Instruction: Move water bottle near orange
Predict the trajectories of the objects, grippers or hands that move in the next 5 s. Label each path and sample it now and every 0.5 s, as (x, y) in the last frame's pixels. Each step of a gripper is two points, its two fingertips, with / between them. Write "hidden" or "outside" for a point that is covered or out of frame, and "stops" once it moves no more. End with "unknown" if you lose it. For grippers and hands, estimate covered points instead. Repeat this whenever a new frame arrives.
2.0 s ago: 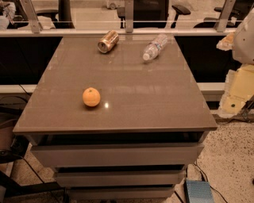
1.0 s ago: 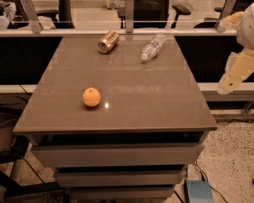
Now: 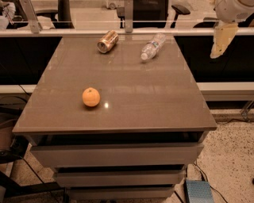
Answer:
robot gripper with yellow fingers: (209, 1)/(212, 57) (205, 0)/(212, 56) (196, 3)/(212, 55) (184, 10)/(209, 56) (173, 22)/(201, 61) (162, 29)/(191, 64) (152, 32)/(183, 65) (143, 34)/(177, 62) (144, 42)/(172, 62) (147, 50)/(166, 60) (148, 51)/(161, 57)

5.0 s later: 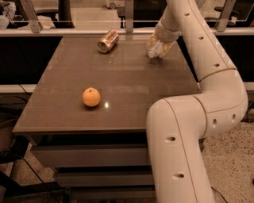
clear plastic water bottle: (158, 46) (161, 40) (167, 33) (166, 34) (164, 36) (156, 42) (151, 54) (145, 68) (139, 67) (126, 74) (121, 87)
robot gripper with yellow fingers: (148, 51)/(161, 57) (151, 43)/(165, 52) (158, 36)/(173, 46) (156, 37)/(171, 47) (154, 38)/(169, 48) (144, 43)/(161, 55) (137, 54)/(157, 67) (131, 69)/(152, 81) (126, 69)/(146, 79) (113, 76)/(133, 87) (107, 89)/(128, 99)

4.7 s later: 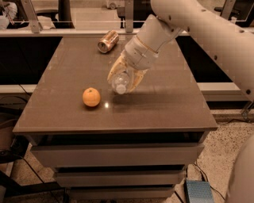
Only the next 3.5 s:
clear plastic water bottle: (122, 79) (120, 91) (118, 97) (117, 99) (116, 99) (115, 98) (113, 97) (111, 96)
robot gripper with yellow fingers: (109, 81)/(129, 92) (107, 93)/(127, 103) (104, 100)/(125, 110) (102, 102)/(124, 113) (97, 96)/(132, 113) (91, 86)/(144, 111) (100, 68)/(159, 102) (120, 47)/(176, 91)

